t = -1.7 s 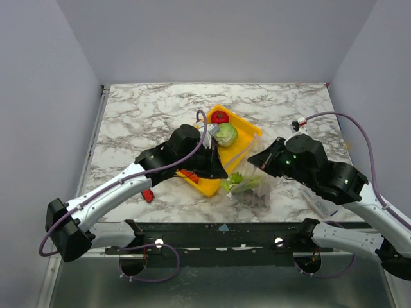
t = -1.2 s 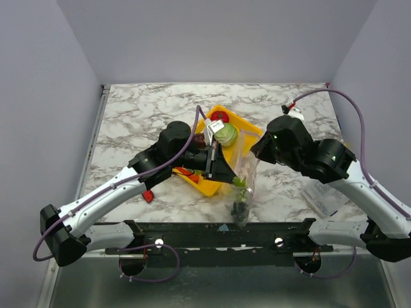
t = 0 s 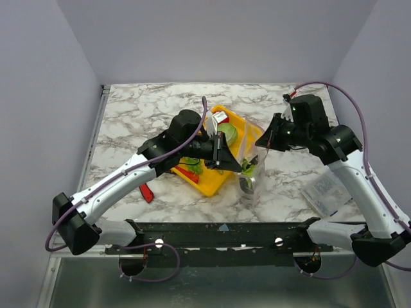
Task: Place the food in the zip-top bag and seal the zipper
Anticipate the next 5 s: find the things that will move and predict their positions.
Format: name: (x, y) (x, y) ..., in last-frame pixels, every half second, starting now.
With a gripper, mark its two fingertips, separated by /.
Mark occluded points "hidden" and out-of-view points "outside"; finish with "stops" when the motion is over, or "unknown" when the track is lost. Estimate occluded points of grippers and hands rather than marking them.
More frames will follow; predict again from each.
clear zip-top bag: (252, 166) (257, 163) (259, 161) (258, 161) (257, 160) (258, 161) (261, 163) stops
green celery: (248, 172) (254, 177) (257, 179) (256, 179) (255, 179) (257, 179) (262, 181) (261, 182) stops
dark grey toy fish: (249, 181) (254, 173) (257, 168) (256, 167) (255, 166) (257, 166) (261, 166) (261, 168) (261, 170) (261, 173) (260, 174)
green grapes: (193, 165) (193, 165) (193, 165) (193, 165) (193, 165) (193, 165) (193, 165) (193, 165) (195, 164) (206, 162) (214, 163)
robot's left gripper: (241, 168)/(242, 168) (244, 161)/(244, 161) (235, 166)/(241, 167) (221, 179)/(227, 179) (241, 179)/(248, 178) (211, 165)/(221, 165) (187, 163)/(200, 164) (188, 160)/(203, 160) (197, 170)/(201, 171) (209, 166)/(212, 167) (214, 172)/(215, 173)
robot's right gripper: (257, 143)/(257, 143) (256, 142)/(256, 142) (265, 143)/(265, 143) (258, 151)/(258, 151) (256, 142)/(256, 142) (263, 138)/(263, 138) (268, 139)/(268, 139) (269, 140)/(269, 140) (267, 141)/(267, 141) (264, 141)/(264, 141) (263, 140)/(263, 140)

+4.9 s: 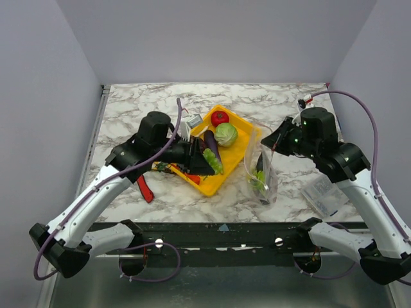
green grapes: (213, 162) (229, 168) (248, 161) (264, 156) (261, 167) (260, 175) stops
robot's left gripper: (213, 171)/(215, 172) (228, 178)/(227, 181) (260, 170)/(260, 170) (260, 158)/(265, 155) (244, 153)/(253, 154) (208, 154)/(219, 158) (188, 160)/(207, 158) (198, 162)/(216, 154) (203, 156)/(222, 153) (193, 155)/(214, 155) (188, 148)/(209, 145)

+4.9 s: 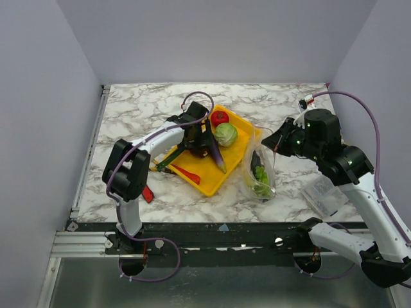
dark red apple: (199, 149) (197, 160) (196, 164) (198, 160) (215, 143) (239, 142) (250, 149) (251, 161) stops
robot's left gripper: (189, 148)/(209, 145) (190, 152)/(204, 150) (185, 160)/(206, 159) (194, 160)/(208, 161) (219, 133)/(227, 143) (248, 141)/(255, 157) (245, 131)/(261, 151) (220, 128)/(238, 141) (197, 146)/(215, 144) (206, 160)/(219, 150) (215, 159)/(227, 148)

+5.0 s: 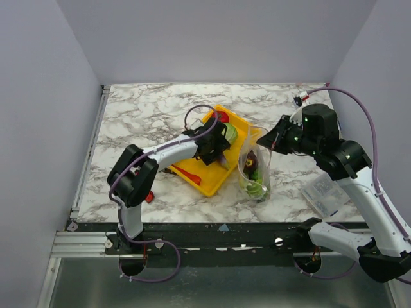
green grapes: (255, 178) (255, 178) (257, 178) (257, 178) (256, 178) (256, 178) (256, 178) (256, 178) (263, 186) stops
purple eggplant: (216, 149) (214, 153) (211, 155) (203, 131) (214, 123) (242, 130) (253, 134) (251, 137) (252, 169) (252, 173) (252, 174)
robot's left gripper: (215, 159)/(227, 148) (213, 167)/(222, 158) (209, 168)/(215, 163) (200, 151)/(207, 148) (216, 135)/(221, 140) (253, 148)/(256, 157) (257, 144)/(262, 152) (254, 150)/(259, 157) (250, 151)/(262, 164) (236, 150)/(251, 163) (196, 143)/(214, 146)

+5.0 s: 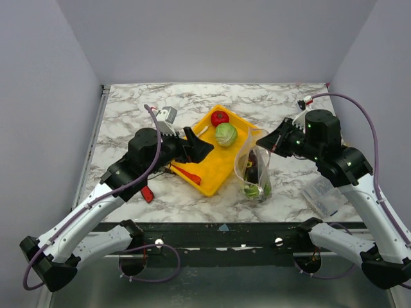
orange-red carrot: (187, 175) (187, 175) (187, 175) (187, 174) (187, 171) (194, 168) (209, 165) (239, 168) (254, 183) (255, 178) (253, 170)
robot's left gripper: (196, 144)/(214, 146) (183, 178)/(204, 171) (191, 174)/(212, 166) (189, 181)/(209, 173) (191, 178)/(201, 174) (196, 172)/(199, 171) (211, 179)/(215, 177) (233, 178)/(234, 180) (249, 200)/(250, 198) (249, 187)/(249, 186) (247, 176)/(248, 173)

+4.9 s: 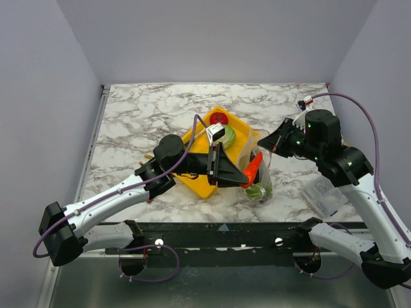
green onion: (182, 149) (182, 149) (182, 149) (182, 149) (182, 149) (182, 149) (182, 149) (183, 146) (185, 143) stops
robot's left gripper: (248, 182)/(249, 179) (247, 161)/(250, 150) (230, 156)/(233, 153) (195, 138)/(212, 136) (196, 131)/(212, 122) (207, 128)/(218, 115) (208, 128)/(219, 114) (211, 123)/(218, 111) (213, 120)/(215, 117) (211, 113)/(212, 111) (215, 108)/(228, 95)

